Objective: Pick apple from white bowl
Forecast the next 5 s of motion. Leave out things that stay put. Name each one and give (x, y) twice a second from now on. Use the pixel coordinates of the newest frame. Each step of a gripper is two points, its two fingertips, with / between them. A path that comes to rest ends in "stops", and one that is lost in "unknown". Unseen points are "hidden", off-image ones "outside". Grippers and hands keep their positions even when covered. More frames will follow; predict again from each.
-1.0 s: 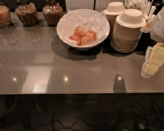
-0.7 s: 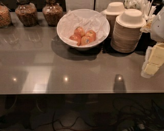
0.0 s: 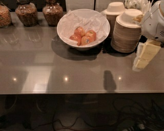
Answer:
robot gripper: (137, 70)/(135, 67) (118, 62)/(117, 58) (93, 49)/(93, 45) (93, 48)/(93, 44) (89, 42)/(89, 38) (86, 36)/(87, 32) (86, 33)/(86, 30) (85, 37)/(85, 33) (83, 41)/(84, 37) (82, 42)/(85, 37) (85, 40)/(89, 33)

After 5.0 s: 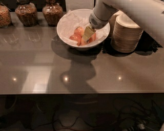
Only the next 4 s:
red apple with sticker: (87, 41) (87, 41) (87, 41) (87, 41) (87, 41) (87, 40) (87, 40) (88, 39) (90, 37)
robot gripper: (85, 40)/(89, 33) (84, 42)/(89, 34) (83, 44)/(89, 34) (82, 44)/(88, 35) (81, 45)/(87, 36) (82, 45)/(88, 36) (83, 45)/(88, 36) (83, 43)/(89, 36) (85, 38)/(91, 32)

